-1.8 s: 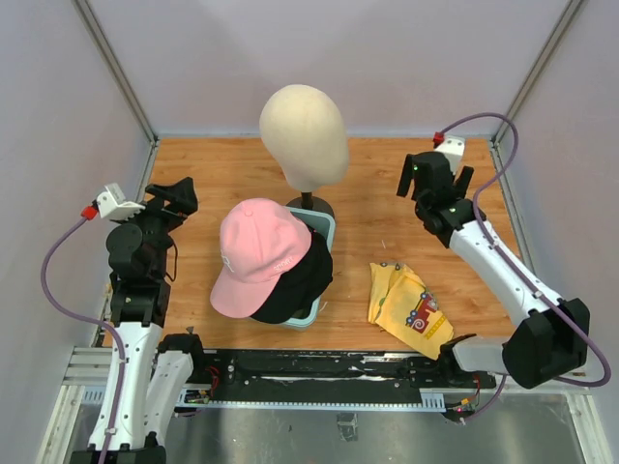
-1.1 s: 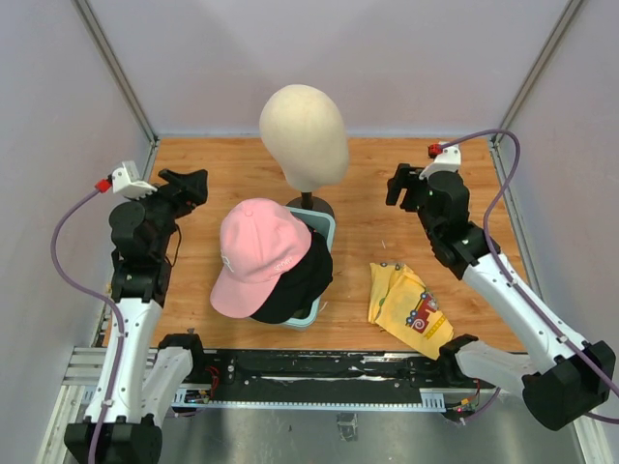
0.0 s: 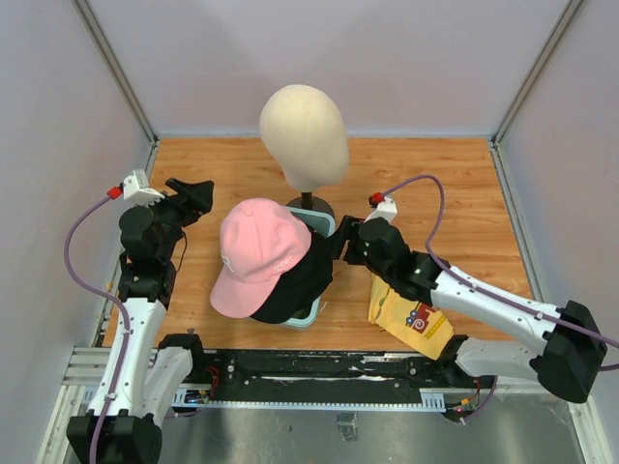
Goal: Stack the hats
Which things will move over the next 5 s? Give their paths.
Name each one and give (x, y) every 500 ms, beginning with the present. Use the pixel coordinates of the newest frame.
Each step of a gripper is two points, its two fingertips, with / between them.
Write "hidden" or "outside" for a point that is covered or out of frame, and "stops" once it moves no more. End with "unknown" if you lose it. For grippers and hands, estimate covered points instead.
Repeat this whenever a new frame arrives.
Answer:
pink baseball cap: (259, 256) (259, 256) (260, 257) (262, 262) (288, 267) (315, 263) (337, 240) (356, 218) (371, 200) (385, 182) (396, 169)
black hat: (289, 273) (289, 273) (290, 274) (293, 279) (319, 285) (347, 282) (364, 260) (379, 240) (391, 222) (403, 204) (412, 191)
light teal plastic bin: (292, 267) (292, 267) (292, 268) (294, 271) (318, 276) (345, 274) (365, 258) (383, 242) (394, 228) (406, 213) (414, 203)
mannequin head on stand: (305, 150) (305, 150) (305, 150) (305, 150) (305, 150) (305, 150) (305, 150) (305, 150) (311, 148) (316, 146) (320, 144)
robot's left gripper: (190, 192)/(210, 181) (187, 192)/(207, 181) (184, 195)/(204, 183) (179, 195)/(199, 183) (179, 196)/(198, 183) (181, 194)/(198, 182) (184, 192)/(200, 180) (194, 187)/(210, 177) (204, 181)/(219, 173) (222, 180)/(237, 172) (245, 178)/(260, 172)
robot's right gripper: (326, 240)/(347, 242) (318, 234)/(335, 238) (321, 237)/(327, 239) (325, 242)/(330, 243) (346, 244)/(351, 246) (382, 245)/(385, 248) (411, 237)/(414, 241) (424, 222)/(427, 226) (439, 204)/(441, 208) (452, 199)/(454, 203) (456, 186)/(461, 196)

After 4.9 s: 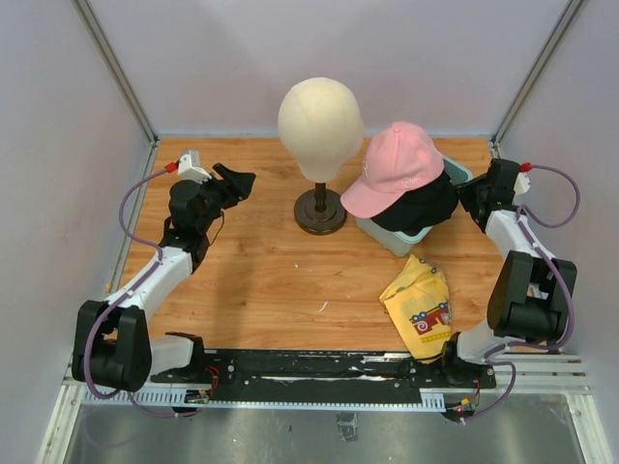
mannequin head on stand: (320, 144) (320, 144) (320, 144) (319, 145) (315, 152) (310, 159) (307, 165) (308, 163) (308, 162) (304, 165) (301, 172)
robot's left gripper: (238, 181)/(253, 174) (257, 184)/(271, 178) (261, 168)/(273, 159) (264, 163)/(275, 153) (268, 163)/(276, 150) (275, 158)/(279, 144) (274, 127)/(278, 110) (269, 135)/(274, 117) (260, 146)/(266, 129) (259, 153)/(263, 136) (260, 140)/(263, 123)
robot's right gripper: (457, 187)/(460, 193) (460, 183)/(471, 205) (474, 156)/(490, 181) (394, 61)/(417, 76) (333, 79)/(349, 93) (308, 90)/(325, 107) (305, 77)/(322, 97) (319, 80)/(335, 100) (333, 74)/(349, 95) (319, 97)/(334, 119) (309, 100)/(323, 123)

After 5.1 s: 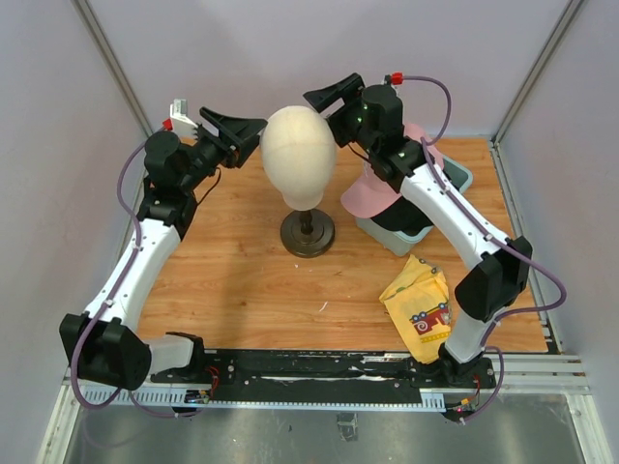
mannequin head on stand: (300, 174) (298, 178) (293, 183) (290, 191) (287, 199) (285, 204) (283, 205) (282, 206) (281, 204) (282, 202) (287, 201)
robot's left gripper: (263, 138)/(266, 122) (263, 132)/(267, 115) (271, 120)/(274, 103) (276, 123)/(279, 107) (268, 130)/(274, 112) (234, 140)/(243, 121) (224, 179)/(232, 167) (237, 180)/(245, 168) (245, 165)/(253, 153) (256, 150)/(265, 139) (252, 142)/(264, 126)
robot's right gripper: (304, 97)/(319, 121) (301, 100)/(315, 124) (296, 111)/(310, 135) (291, 123)/(305, 148) (293, 129)/(309, 154) (312, 128)/(332, 149) (322, 154)/(347, 169) (321, 174)/(347, 186) (318, 185)/(345, 195) (300, 218)/(330, 221) (306, 223)/(336, 221)

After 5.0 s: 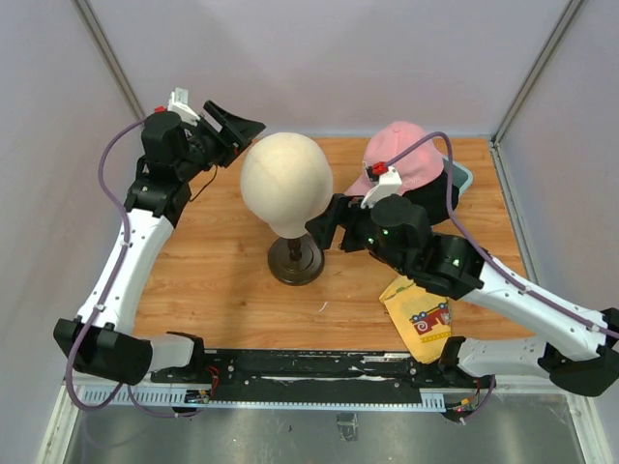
mannequin head on stand: (287, 201) (287, 201) (287, 201) (292, 200) (297, 199) (303, 198) (304, 201) stops
robot's left gripper: (250, 141)/(262, 125) (209, 153)/(219, 135) (201, 189)/(206, 179) (225, 202)/(229, 194) (244, 196)/(245, 189) (253, 184)/(255, 173) (251, 175)/(254, 163) (249, 178)/(254, 167) (233, 179)/(239, 168) (218, 181)/(227, 168) (212, 191)/(225, 179)
robot's right gripper: (308, 223)/(338, 220) (340, 189)/(375, 184) (341, 116)/(371, 123) (317, 116)/(341, 125) (298, 128)/(319, 139) (302, 122)/(323, 137) (304, 128)/(325, 144) (316, 128)/(345, 137) (364, 143)/(399, 143) (353, 249)/(387, 235) (329, 272)/(359, 258)

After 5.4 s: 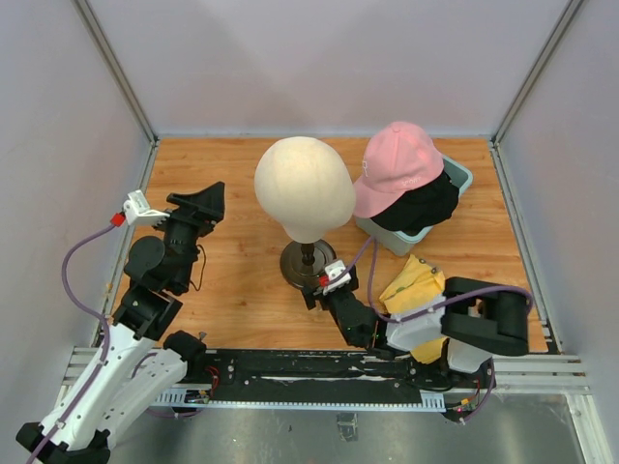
mannequin head on stand: (306, 205) (306, 205) (291, 200) (264, 190) (255, 186) stops
robot's left gripper: (205, 194)/(221, 181) (196, 193)/(214, 179) (186, 193)/(208, 177) (176, 193)/(201, 177) (157, 197)/(184, 179) (148, 195)/(171, 174) (152, 196)/(170, 176) (164, 192)/(183, 173) (167, 189)/(185, 171) (169, 185)/(190, 167) (169, 183)/(192, 165)
robot's right gripper: (303, 278)/(330, 264) (290, 259)/(317, 249) (292, 245)/(303, 241) (267, 234)/(278, 231) (249, 229)/(270, 224) (263, 232)/(292, 224) (330, 196)/(358, 201) (368, 195)/(392, 206) (373, 197)/(394, 209) (376, 192)/(395, 206) (369, 186)/(387, 198)

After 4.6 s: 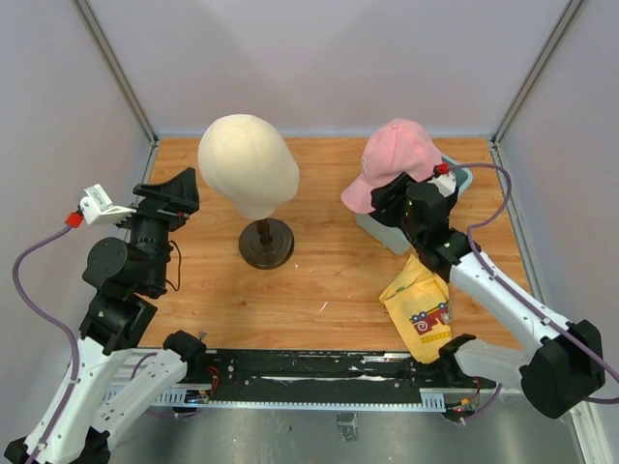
pink baseball cap: (395, 165) (394, 162) (393, 158) (392, 156) (392, 153) (391, 148) (389, 143) (389, 142) (387, 144) (367, 151) (329, 168)
black hat: (411, 188) (410, 185) (409, 182) (408, 180) (407, 179) (405, 178) (404, 179) (405, 178) (407, 176) (410, 174) (412, 174)
robot's left gripper: (169, 184)/(191, 166) (169, 183)/(192, 165) (168, 183)/(190, 165) (165, 184)/(187, 167) (164, 186)/(186, 169) (163, 186)/(186, 169) (166, 181)/(189, 164) (171, 176)/(195, 162) (174, 168)/(201, 156) (191, 155)/(222, 147) (198, 152)/(232, 147)
robot's right gripper: (375, 190)/(393, 204) (367, 186)/(384, 198) (364, 185)/(379, 196) (376, 189)/(380, 192) (375, 188)/(375, 189) (376, 178)/(377, 178) (385, 171)/(385, 172) (389, 165)/(389, 165) (398, 162)/(398, 162) (413, 170)/(413, 170) (336, 142)/(358, 141)

